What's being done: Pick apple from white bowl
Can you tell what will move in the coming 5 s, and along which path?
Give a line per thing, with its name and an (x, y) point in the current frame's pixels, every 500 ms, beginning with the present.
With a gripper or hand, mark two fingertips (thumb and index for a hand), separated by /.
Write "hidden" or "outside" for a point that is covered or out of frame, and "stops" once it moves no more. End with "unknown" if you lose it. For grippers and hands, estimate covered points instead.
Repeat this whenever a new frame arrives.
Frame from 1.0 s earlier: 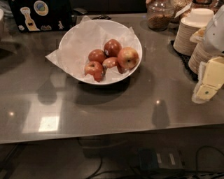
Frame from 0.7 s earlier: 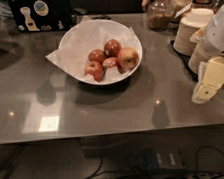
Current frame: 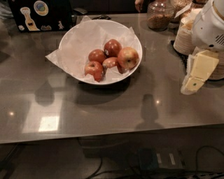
black laptop with stickers: (43, 15) (43, 15) (43, 15) (43, 15) (43, 15) (43, 15) (43, 15) (41, 16) (41, 17) (47, 19) (50, 24)
robot gripper: (185, 92)/(182, 27) (174, 86)/(167, 29) (169, 84)/(160, 29) (162, 81)/(155, 27) (155, 77)/(148, 24) (148, 72)/(141, 26) (140, 69)/(134, 33) (136, 67)/(131, 35) (133, 66)/(129, 34) (131, 66)/(127, 34) (129, 67)/(125, 38)
laptop user's left hand (as seen in image): outside outside outside outside outside outside outside (20, 4)/(15, 6) outside (29, 1)/(26, 5) outside
laptop user's right hand (as seen in image): outside (71, 12)/(73, 16) (71, 13)/(73, 16) (71, 12)/(73, 16) (71, 13)/(73, 16) (71, 13)/(73, 16) (71, 13)/(73, 16) (70, 13)/(73, 16) (70, 12)/(73, 15) outside (63, 10)/(68, 13)
bystander's hand: (141, 8)/(139, 13) (137, 11)/(134, 13) (140, 10)/(136, 13) (142, 3)/(140, 6) (138, 2)/(137, 5) (126, 4)/(125, 7) (114, 7)/(113, 11) (121, 7)/(120, 11) (123, 7)/(122, 12) stops

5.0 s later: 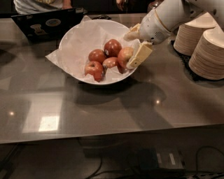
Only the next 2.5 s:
large red-yellow apple: (128, 58) (128, 58) (128, 57) (128, 56) (128, 54) (127, 52)
black laptop with stickers: (50, 24) (50, 24) (50, 24) (50, 24) (47, 23) (45, 22)
robot gripper: (129, 67)/(125, 38) (128, 69)/(124, 42) (127, 69)/(124, 44) (126, 67)/(124, 46) (126, 65)/(123, 43) (125, 63)/(122, 41)
laptop user's left hand (as seen in image): outside outside outside outside (19, 6)/(19, 18) (22, 10)/(20, 29)
laptop user's right hand (as seen in image): (63, 10)/(68, 13) (65, 10)/(69, 14) (66, 10)/(70, 14) (66, 10)/(70, 14) (66, 9)/(74, 14) (67, 7)/(78, 14)

